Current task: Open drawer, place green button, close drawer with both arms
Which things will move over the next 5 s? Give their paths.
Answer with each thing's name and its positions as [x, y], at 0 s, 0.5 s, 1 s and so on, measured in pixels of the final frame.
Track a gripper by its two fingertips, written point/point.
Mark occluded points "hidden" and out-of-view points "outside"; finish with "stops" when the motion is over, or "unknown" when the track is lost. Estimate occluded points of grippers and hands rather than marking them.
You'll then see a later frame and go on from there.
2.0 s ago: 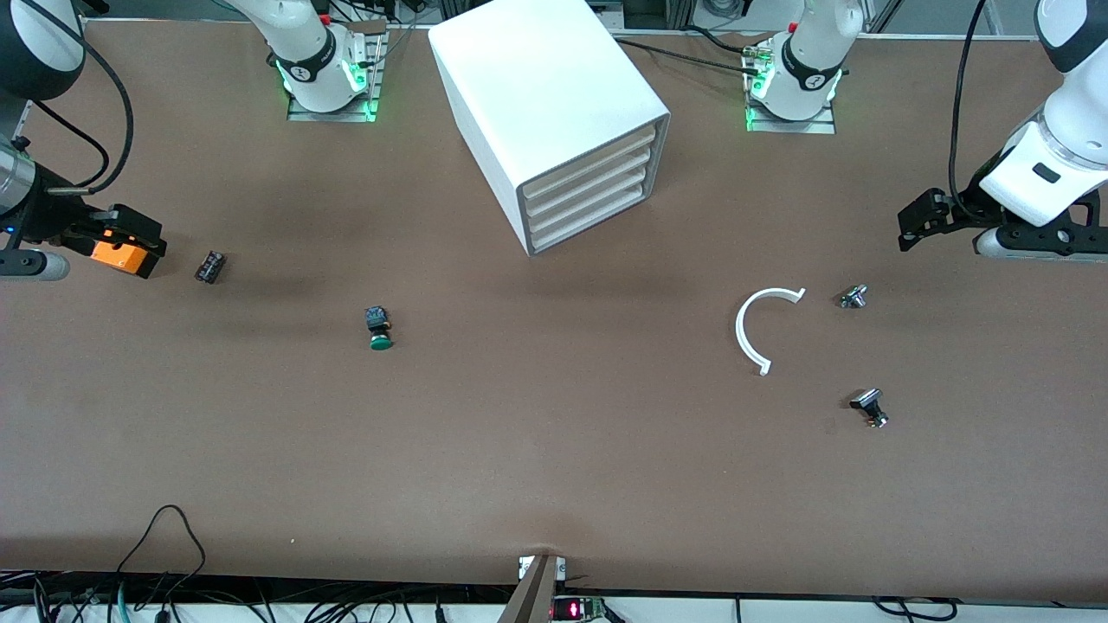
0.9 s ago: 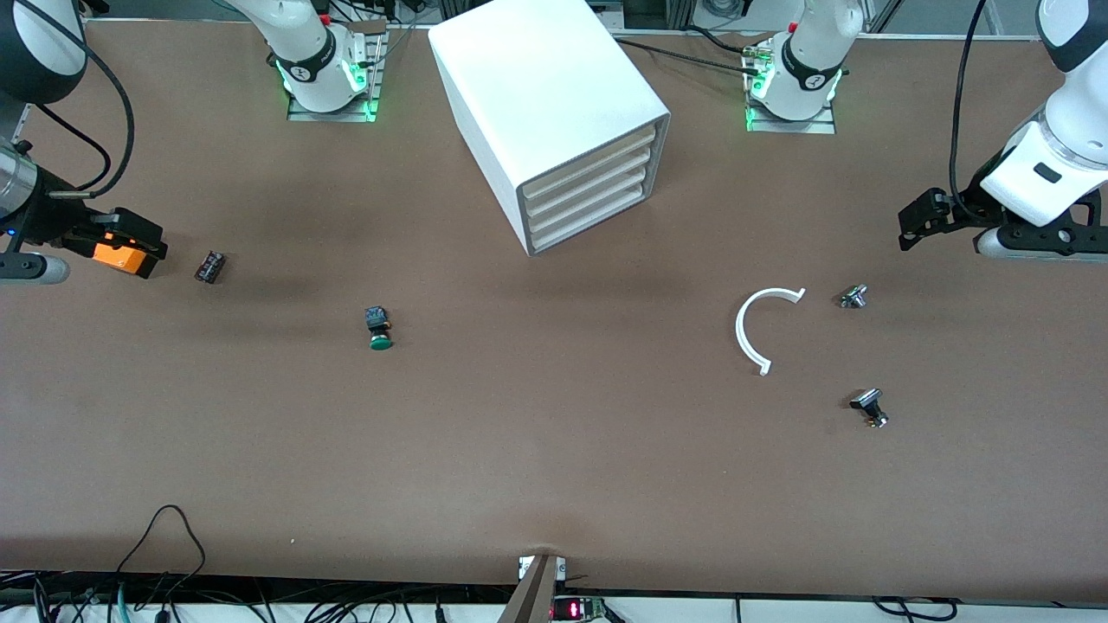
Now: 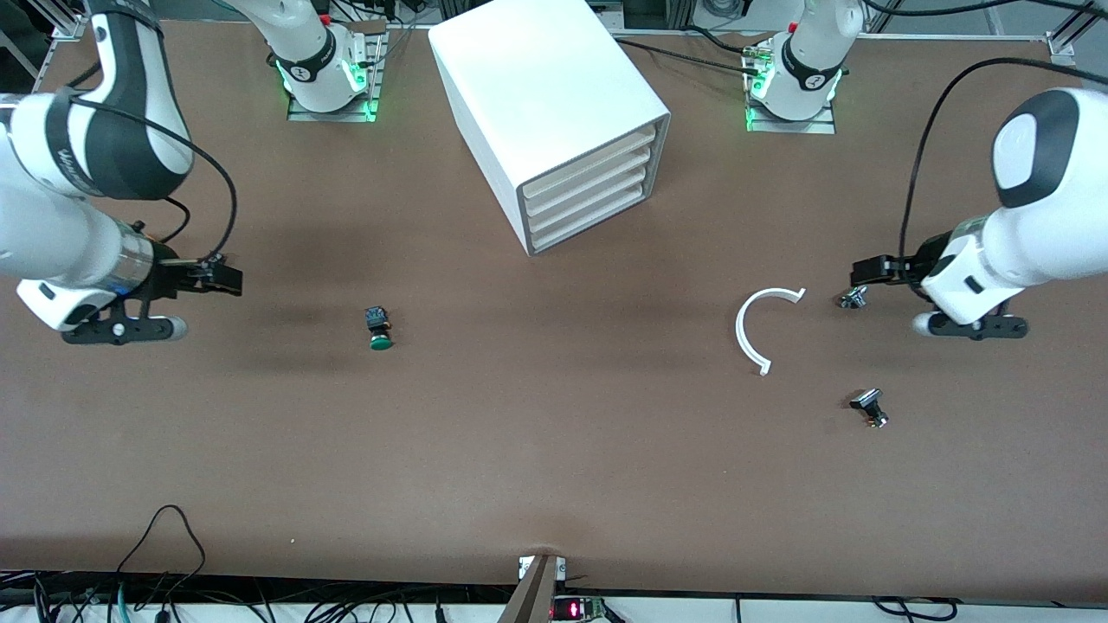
green push button: [377, 327] [377, 327] [377, 327] [377, 327] [377, 327] [377, 327] [380, 336] [398, 354] [461, 347] [545, 314] [597, 282]
white drawer: [554, 166] [554, 166] [554, 166] [554, 166] [555, 167] [558, 171] [583, 202] [618, 244] stops
robot's left gripper: [852, 279]/[907, 282] [729, 267]/[767, 270] [639, 246]/[666, 252] [608, 211]/[625, 223] [592, 195]/[601, 202] [592, 195]/[597, 199] [632, 254]/[636, 257] [662, 289]/[668, 293] [691, 299]/[715, 323] [831, 331]/[877, 365] [950, 262]/[1013, 292]
robot's right gripper: [177, 293]/[236, 290] [235, 329]/[289, 325] [299, 348]/[348, 341] [337, 340]/[381, 328] [352, 334]/[394, 320] [366, 331]/[386, 324] [375, 338]/[394, 331] [376, 359]/[397, 350] [444, 359]/[462, 342] [529, 330]/[539, 309] [593, 291]/[594, 270]

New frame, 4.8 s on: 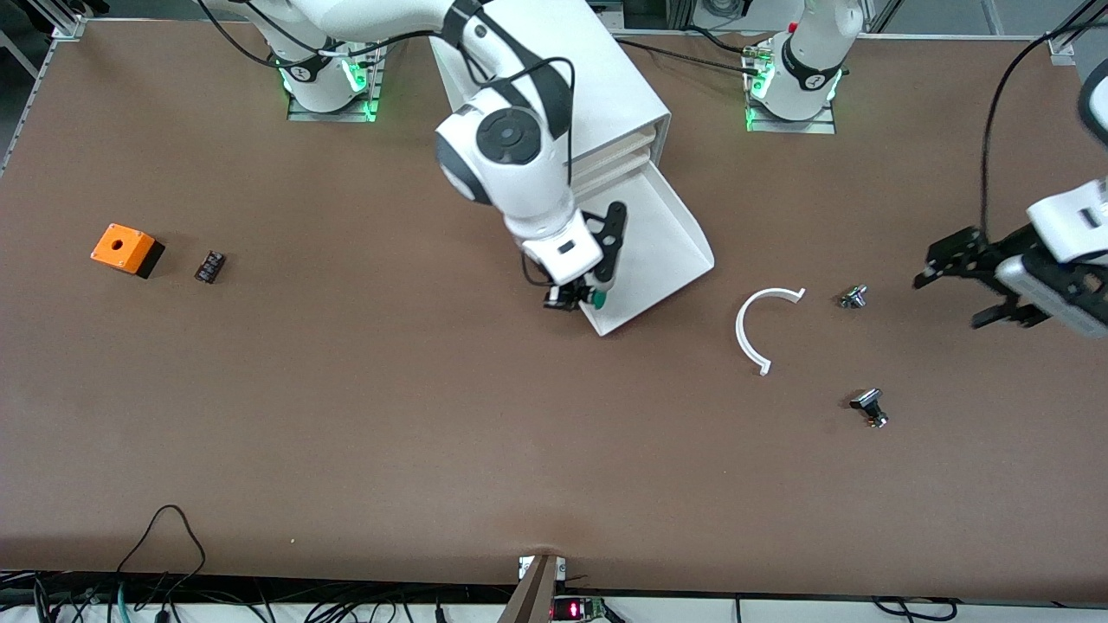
green push button: [585, 296] [615, 261] [619, 256] stops
robot's left gripper: [920, 285]/[974, 320] [948, 249]/[1018, 270] [954, 246]/[1024, 254] [960, 247]/[1031, 254] [961, 250]/[1032, 257] [960, 251]/[1031, 258] [946, 261]/[1014, 269] [945, 263]/[1010, 278] [867, 288]/[923, 291] [762, 326]/[810, 313] [699, 338]/[739, 319]
robot's right gripper: [573, 307]/[579, 286] [607, 278]/[604, 259] [615, 270]/[608, 253] [618, 266]/[610, 250] [622, 267]/[613, 248] [638, 278]/[626, 240] [622, 285]/[631, 240] [548, 300]/[576, 253] [457, 326]/[508, 300] [376, 316]/[432, 323] [231, 314]/[287, 331]

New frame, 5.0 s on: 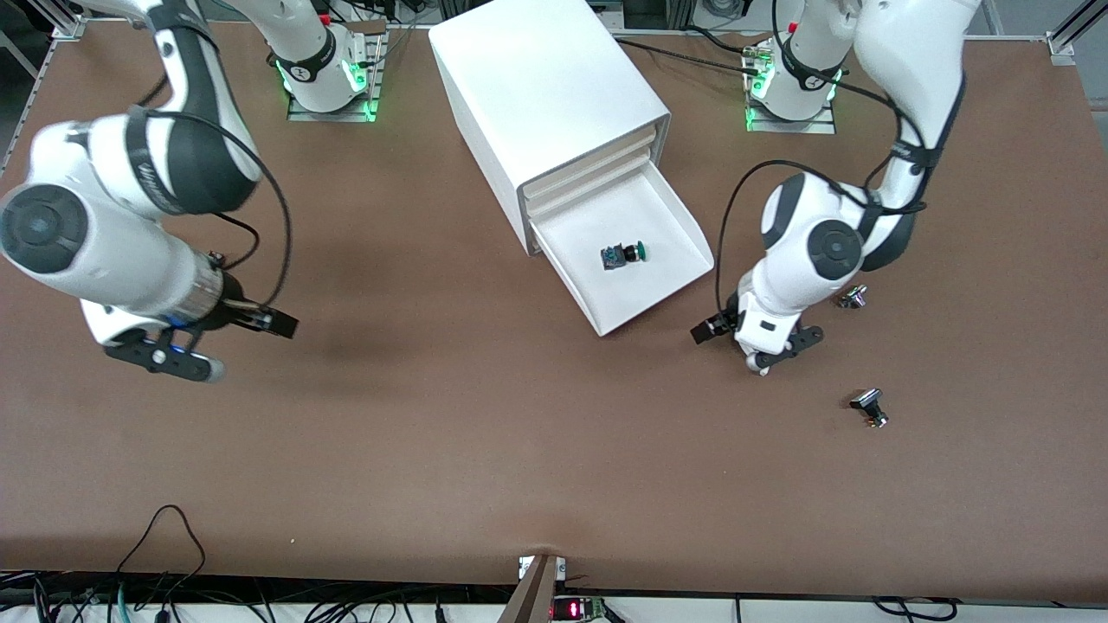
green push button: [623, 254] [608, 235] [593, 216] hidden hidden hidden hidden hidden hidden hidden hidden
white drawer: [618, 244] [602, 225] [587, 206] [565, 179] [554, 166] stops
robot's left gripper: [697, 338]/[737, 319] [658, 318]/[694, 296] [623, 291]/[658, 269] [586, 238]/[624, 220] [579, 219]/[618, 202] [635, 299]/[668, 274] [731, 332]/[773, 316] [902, 292]/[963, 299] [946, 244]/[1017, 257] [947, 246]/[1021, 260] [944, 254]/[1019, 268]
robot's right gripper: [228, 313]/[285, 330] [133, 297]/[197, 303] [95, 282]/[162, 282] [115, 278]/[179, 276] [108, 282]/[172, 281] [99, 283]/[163, 283] [99, 283]/[164, 283] [90, 274]/[156, 275] [90, 273]/[156, 273] stops

